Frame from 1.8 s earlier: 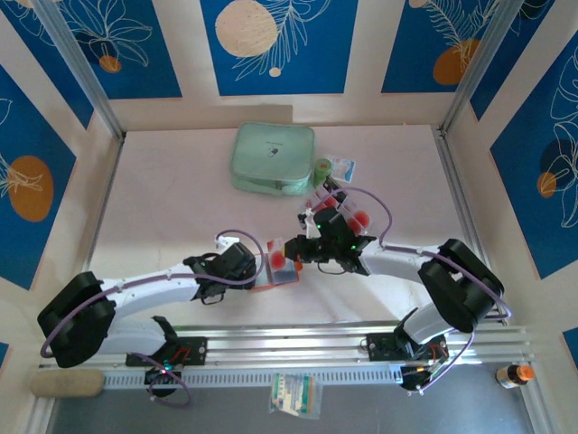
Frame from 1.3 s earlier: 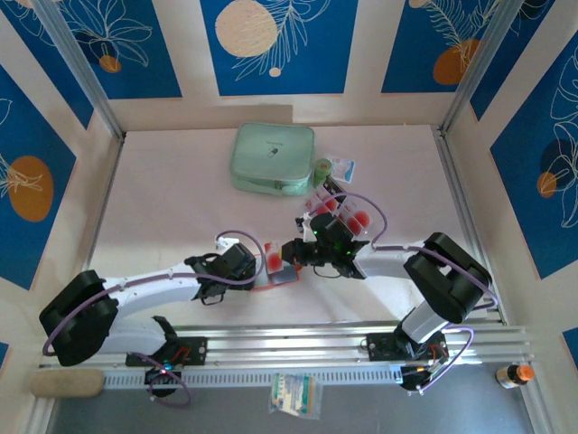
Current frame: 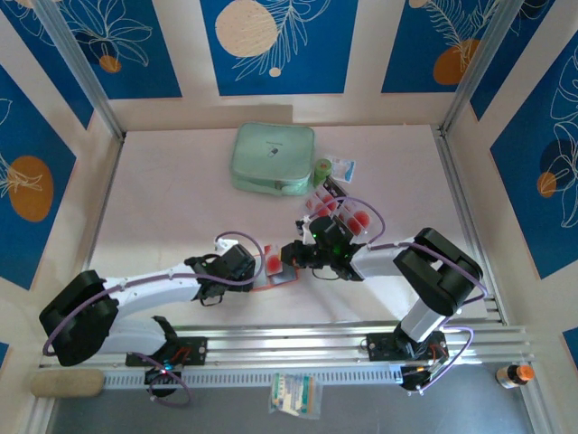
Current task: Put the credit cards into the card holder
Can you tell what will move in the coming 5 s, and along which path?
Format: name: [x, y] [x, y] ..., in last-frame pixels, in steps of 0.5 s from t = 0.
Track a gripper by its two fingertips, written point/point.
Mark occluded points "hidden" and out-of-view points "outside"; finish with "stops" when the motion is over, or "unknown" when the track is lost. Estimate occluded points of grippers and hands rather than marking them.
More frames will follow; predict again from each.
robot's right gripper: [280, 255]/[280, 255] [280, 255]/[280, 255] [279, 256]/[279, 256] [282, 258]/[282, 258] [280, 261]/[280, 261] [279, 262]/[279, 262] [280, 265]/[280, 265] stops

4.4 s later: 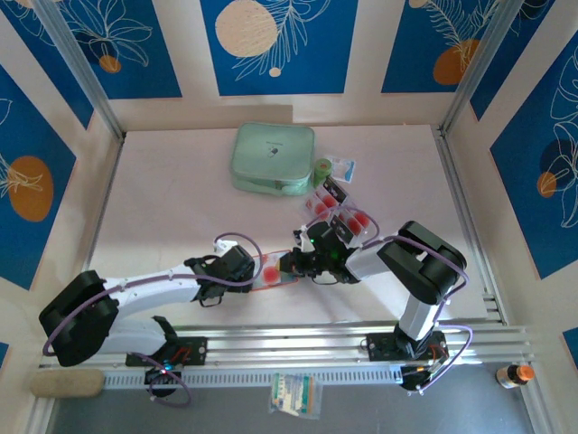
white card with red circles: [272, 269] [270, 269] [267, 270] [266, 271] [262, 272] [255, 273] [253, 273] [253, 273] [253, 273] [251, 274] [248, 275]
red card holder: [271, 269] [271, 269] [271, 270] [271, 270] [269, 271] [263, 273] stops
robot's left gripper: [212, 273]/[243, 276] [211, 274]/[242, 276] [211, 273]/[243, 275] [209, 268]/[241, 268] [207, 269]/[239, 270] [206, 268]/[238, 268] [197, 267]/[229, 265] [198, 268]/[230, 265] [200, 273]/[230, 271] stops
robot's right gripper: [278, 267]/[278, 267] [278, 267]/[278, 267] [272, 267]/[278, 268] [272, 260]/[275, 259] [271, 269]/[272, 268] [261, 271]/[261, 271] [270, 259]/[271, 259] [285, 260]/[286, 259] [267, 261]/[267, 261] [264, 271]/[264, 271] [256, 273]/[256, 273]

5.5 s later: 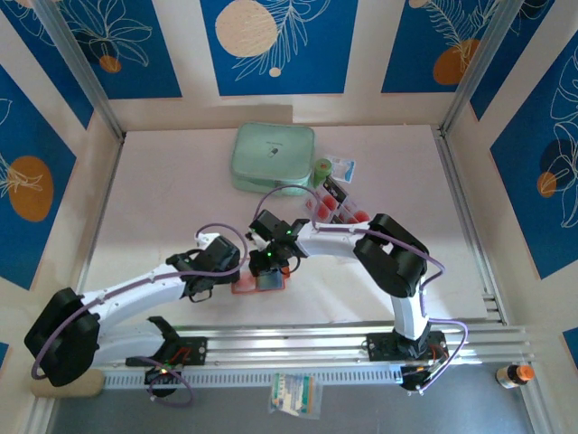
robot's left gripper: [200, 269]/[229, 267] [200, 273]/[224, 270] [202, 275]/[226, 273] [203, 275]/[227, 273] [199, 274]/[229, 271] [198, 249]/[232, 245] [204, 253]/[238, 249] [200, 262]/[233, 257] stops
robot's right gripper: [255, 272]/[255, 272] [255, 270]/[255, 270] [255, 274]/[255, 274] [254, 275]/[254, 275] [254, 274]/[254, 274] [273, 255]/[274, 254] [271, 261]/[271, 261] [259, 265]/[259, 265] [256, 264]/[256, 264] stops

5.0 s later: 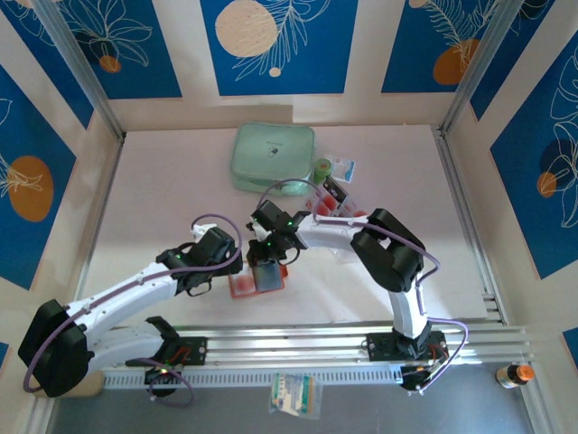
robot's left gripper: [199, 261]/[232, 257] [205, 261]/[238, 258] [223, 266]/[255, 268] [227, 265]/[259, 267] [225, 271]/[254, 272] [228, 271]/[253, 272] [228, 272]/[251, 273] [223, 269]/[253, 270] [222, 268]/[252, 270] [222, 269]/[251, 270] [224, 273]/[243, 274]
robot's right gripper: [252, 264]/[252, 264] [271, 258]/[271, 258] [273, 260]/[273, 260] [269, 264]/[269, 264] [268, 265]/[268, 265] [265, 262]/[272, 262] [266, 265]/[273, 264] [268, 260]/[270, 260] [267, 266]/[268, 266] [263, 268]/[263, 268] [263, 268]/[263, 268]

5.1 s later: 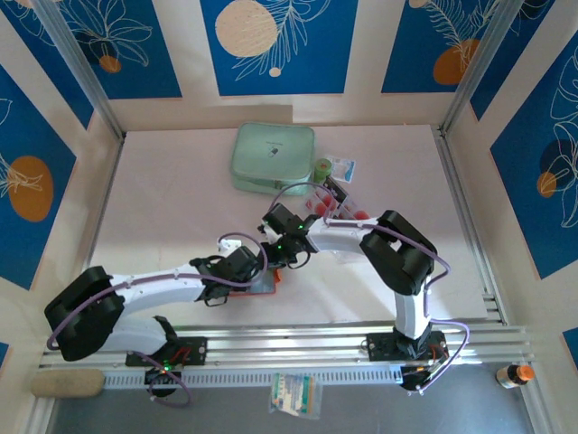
white card with red circles: hidden hidden [235, 278] [235, 278] [235, 278] [235, 278] [235, 278] [237, 278] [249, 275] [263, 270] [268, 269]
red card holder: [249, 278] [249, 278] [249, 278] [249, 278] [249, 278] [249, 278] [249, 278] [251, 278] [263, 274] [277, 271] [283, 270]
robot's left gripper: [224, 273]/[243, 274] [224, 274]/[242, 275] [218, 271]/[243, 272] [194, 265]/[226, 263] [187, 265]/[220, 263] [195, 265]/[227, 262] [205, 262]/[238, 261] [210, 260]/[243, 260] [211, 259]/[244, 259] [214, 259]/[247, 259] [219, 258]/[252, 259]
robot's right gripper: [262, 267]/[263, 266] [261, 265]/[268, 265] [255, 266]/[263, 266] [238, 263]/[255, 263] [224, 265]/[241, 267] [231, 252]/[247, 257] [266, 252]/[283, 255] [277, 275]/[293, 273] [297, 267]/[297, 267] [315, 269]/[320, 269] [324, 228]/[338, 226]

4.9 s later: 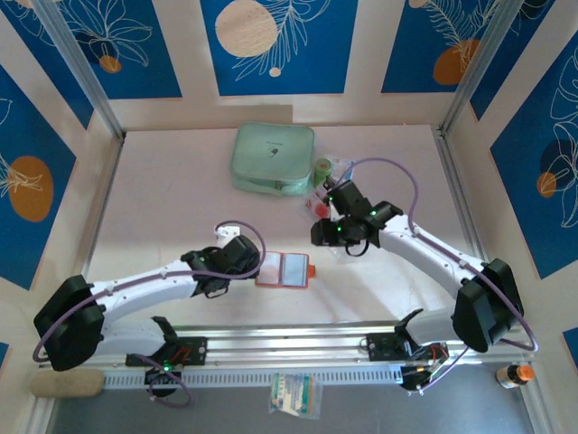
black credit card: hidden [342, 230] [342, 230] [341, 230] [330, 234] [316, 239] [304, 246] [293, 255] [287, 256] [283, 256] [282, 257]
robot's left gripper: [218, 259]/[250, 259] [221, 258]/[254, 259] [221, 258]/[254, 259] [221, 258]/[254, 259] [222, 258]/[254, 259] [231, 251]/[263, 257] [231, 254]/[263, 261] [227, 260]/[258, 267] stops
robot's right gripper: [317, 238]/[332, 238] [335, 225]/[347, 222] [340, 226]/[348, 223] [341, 226]/[345, 225] [340, 218]/[340, 218] [325, 214]/[325, 214] [308, 251]/[308, 251] [300, 253]/[300, 253] [293, 255]/[293, 255] [290, 253]/[290, 253] [288, 253]/[288, 253]

